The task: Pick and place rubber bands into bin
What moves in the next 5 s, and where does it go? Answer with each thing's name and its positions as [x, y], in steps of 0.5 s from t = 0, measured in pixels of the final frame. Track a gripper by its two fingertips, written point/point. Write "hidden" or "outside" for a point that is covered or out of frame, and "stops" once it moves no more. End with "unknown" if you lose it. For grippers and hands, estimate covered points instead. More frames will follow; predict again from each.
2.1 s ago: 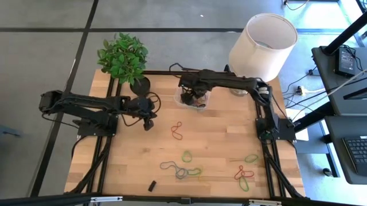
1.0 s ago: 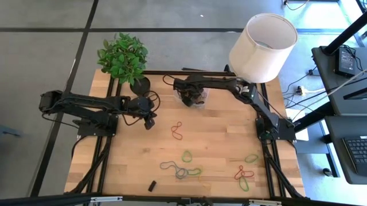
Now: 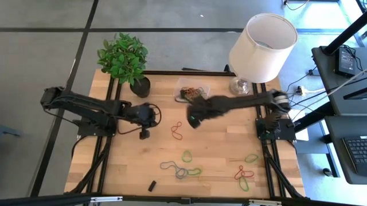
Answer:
small green rubber band: [187, 156] [187, 156] [187, 156] hidden hidden hidden hidden hidden hidden hidden [185, 94]
robot's left gripper: [157, 125]/[157, 125] [172, 137]/[172, 137] [191, 150]/[190, 154] [189, 151]/[188, 155] [189, 143]/[189, 143] [193, 98]/[193, 98] [187, 90]/[187, 90] [187, 92]/[187, 94] [185, 85]/[187, 87] [192, 111]/[192, 111] [186, 130]/[186, 130]
robot's right gripper: [200, 113]/[203, 110] [221, 134]/[224, 131] [225, 145]/[226, 142] [227, 150]/[228, 147] [226, 150]/[227, 147] [223, 147]/[225, 144] [216, 136]/[219, 134] [214, 131]/[217, 129] [214, 131]/[217, 129] [217, 131]/[219, 128] [224, 141]/[225, 140]

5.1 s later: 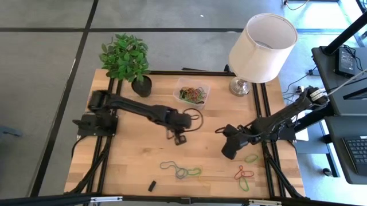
red rubber band: [244, 173] [244, 173] [244, 173] hidden hidden hidden hidden hidden [189, 92] stops
robot's left gripper: [184, 130]/[184, 130] [162, 127]/[162, 127] [155, 126]/[155, 126] [154, 130]/[154, 130] [154, 130]/[154, 130] [155, 128]/[155, 128] [158, 116]/[158, 116] [157, 115]/[157, 115] [157, 121]/[157, 121] [157, 135]/[157, 135] [169, 150]/[169, 150]
robot's right gripper: [226, 145]/[226, 144] [241, 162]/[242, 162] [242, 171]/[247, 169] [238, 171]/[239, 171] [220, 153]/[220, 153] [198, 106]/[198, 106] [190, 86]/[190, 86] [192, 95]/[193, 93] [195, 93]/[198, 90] [202, 110]/[203, 108] [219, 131]/[220, 131]

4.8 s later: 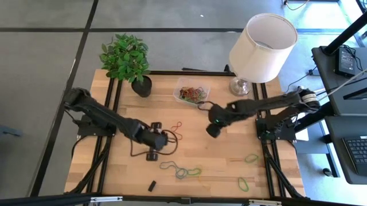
grey-blue rubber band: [171, 168] [171, 168] hidden hidden hidden hidden hidden hidden [196, 94] stops
robot's left gripper: [163, 144]/[163, 144] [176, 159]/[176, 160] [177, 165]/[175, 170] [174, 166]/[174, 166] [175, 144]/[175, 144] [184, 104]/[184, 104] [194, 93]/[194, 93] [194, 89]/[194, 90] [189, 86]/[189, 88] [180, 107]/[180, 107] [176, 132]/[176, 132]
robot's right gripper: [213, 124]/[214, 124] [225, 137]/[225, 137] [226, 140]/[226, 139] [225, 140]/[225, 139] [221, 140]/[221, 139] [218, 136]/[218, 136] [215, 129]/[215, 129] [213, 129]/[213, 129] [214, 129]/[215, 129] [219, 134]/[219, 134] [238, 159]/[238, 159]

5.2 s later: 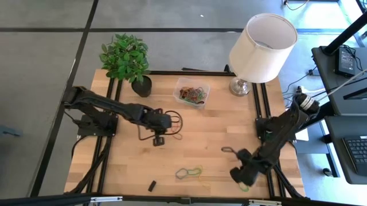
long green rubber band: [243, 184] hidden hidden hidden hidden hidden hidden hidden [193, 97] stops
robot's left gripper: [168, 131]/[168, 131] [158, 131]/[158, 132] [156, 136]/[156, 136] [163, 125]/[163, 125] [164, 117]/[164, 117] [164, 116]/[164, 116] [164, 115]/[164, 115] [164, 117]/[164, 117] [163, 118]/[163, 118] [161, 132]/[161, 132] [170, 154]/[171, 155]
robot's right gripper: [245, 173]/[245, 173] [245, 182]/[247, 180] [241, 180]/[241, 180] [217, 152]/[217, 152] [192, 106]/[192, 106] [191, 96]/[191, 95] [191, 97]/[193, 95] [193, 96]/[197, 94] [197, 114]/[198, 114] [214, 142]/[214, 142] [232, 150]/[232, 150]

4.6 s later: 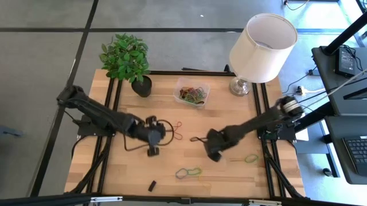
thick black band: [152, 186] [152, 186] hidden hidden hidden hidden hidden hidden hidden [194, 98] [194, 99]
robot's left gripper: [163, 137]/[163, 137] [170, 156]/[171, 159] [153, 167]/[159, 173] [148, 182]/[155, 187] [153, 182]/[154, 182] [172, 148]/[172, 148] [191, 95]/[191, 95] [195, 95]/[195, 95] [192, 93]/[193, 96] [191, 91]/[192, 95] [189, 126]/[189, 126]
robot's right gripper: [218, 145]/[218, 145] [234, 150]/[234, 150] [234, 150]/[234, 150] [234, 150]/[234, 150] [233, 151]/[233, 151] [232, 151]/[232, 151] [229, 153]/[229, 153] [226, 152]/[227, 151] [226, 152]/[227, 151] [228, 152]/[228, 152] [246, 154]/[247, 152]

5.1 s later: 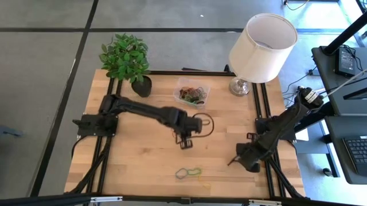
robot's left gripper: [189, 132]/[189, 133] [181, 150]/[181, 150] [166, 139]/[166, 139] [158, 130]/[158, 130] [161, 114]/[161, 114] [161, 114]/[161, 114] [162, 113]/[162, 113] [163, 110]/[163, 110] [163, 115]/[163, 115] [175, 121]/[175, 122] [177, 122]/[179, 128]
robot's right gripper: [248, 156]/[248, 153] [252, 158]/[251, 154] [250, 156]/[250, 156] [218, 140]/[218, 140] [190, 98]/[190, 98] [194, 90]/[195, 90] [195, 93]/[198, 90] [195, 95]/[198, 92] [200, 104]/[200, 103] [221, 125]/[221, 125] [229, 135]/[229, 134]

